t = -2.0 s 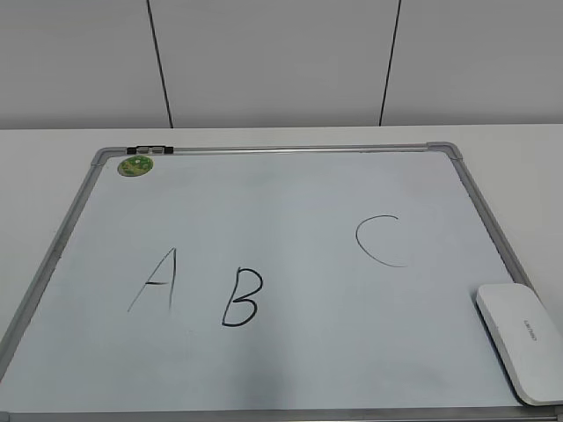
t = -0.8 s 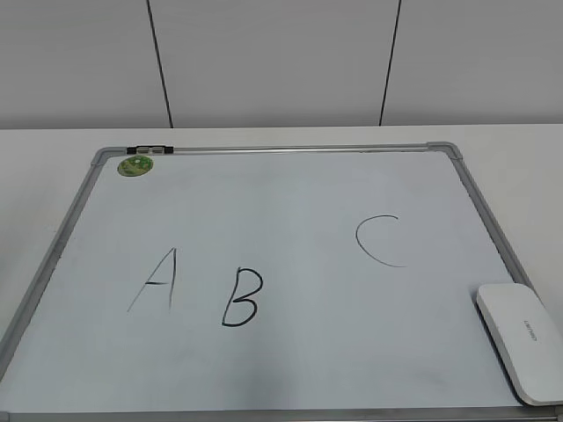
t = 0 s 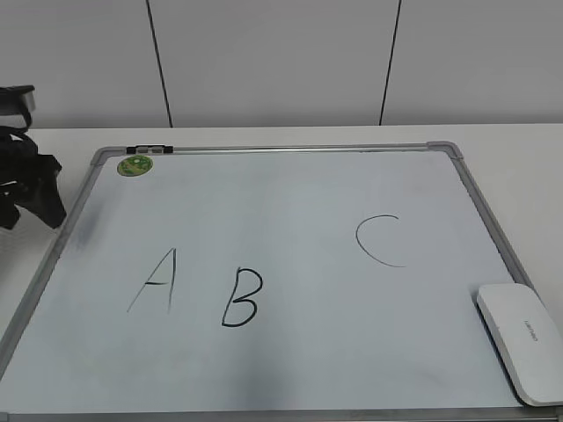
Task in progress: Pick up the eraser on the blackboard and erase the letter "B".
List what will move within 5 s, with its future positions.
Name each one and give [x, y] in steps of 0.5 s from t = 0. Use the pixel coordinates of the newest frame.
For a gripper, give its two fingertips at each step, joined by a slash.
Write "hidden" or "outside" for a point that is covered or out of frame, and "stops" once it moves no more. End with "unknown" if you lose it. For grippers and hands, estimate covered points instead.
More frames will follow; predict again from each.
left gripper: [57, 227]/[10, 229] [55, 234]/[21, 235] [56, 251]/[24, 252] [56, 256]/[31, 256] [57, 257]/[46, 257] stops
right gripper: outside outside outside outside outside outside outside outside [511, 340]/[561, 331] [506, 344]/[561, 335] [500, 349]/[561, 338]

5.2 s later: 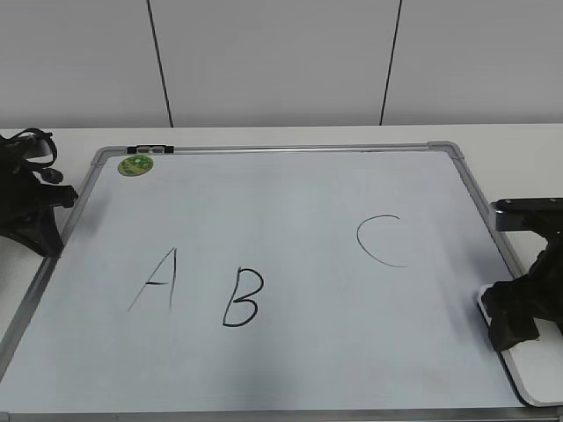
white board eraser: [526, 343] [461, 316] [396, 290] [332, 263] [301, 273] [279, 285] [258, 298] [248, 302] [283, 271] [314, 247] [384, 206]
right gripper: [498, 350]/[561, 339] [433, 324]/[494, 307] [368, 298]/[424, 275] [303, 273]/[355, 243] [275, 284]/[320, 255] [253, 299]/[298, 265] [231, 315]/[275, 275] [221, 320]/[264, 278] [257, 286]/[298, 250] [289, 261]/[330, 227] [354, 215]/[403, 189]

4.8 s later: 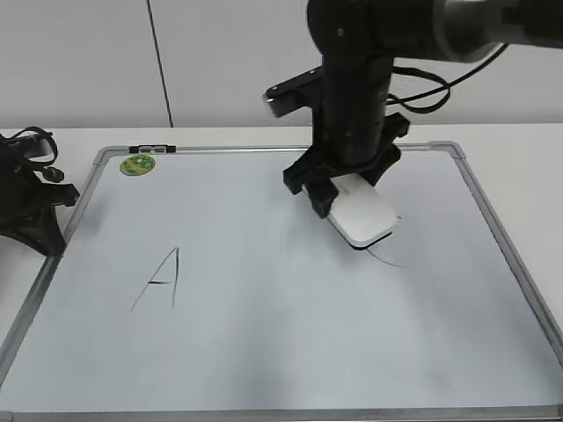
white board eraser: [353, 207] [449, 205] [499, 202] [490, 216] [482, 230] stops
left gripper: [60, 255]/[49, 256] [60, 255]/[49, 256] [60, 255]/[49, 256] [60, 255]/[49, 256] [60, 255]/[49, 256] [72, 229]/[41, 233] [23, 144]/[3, 149] outside outside outside outside
right gripper: [322, 217]/[369, 187] [421, 210]/[475, 194] [471, 207]/[527, 200] [463, 220]/[519, 215] [456, 233]/[512, 229] [477, 175]/[537, 173] [536, 123]/[561, 120] outside outside outside outside

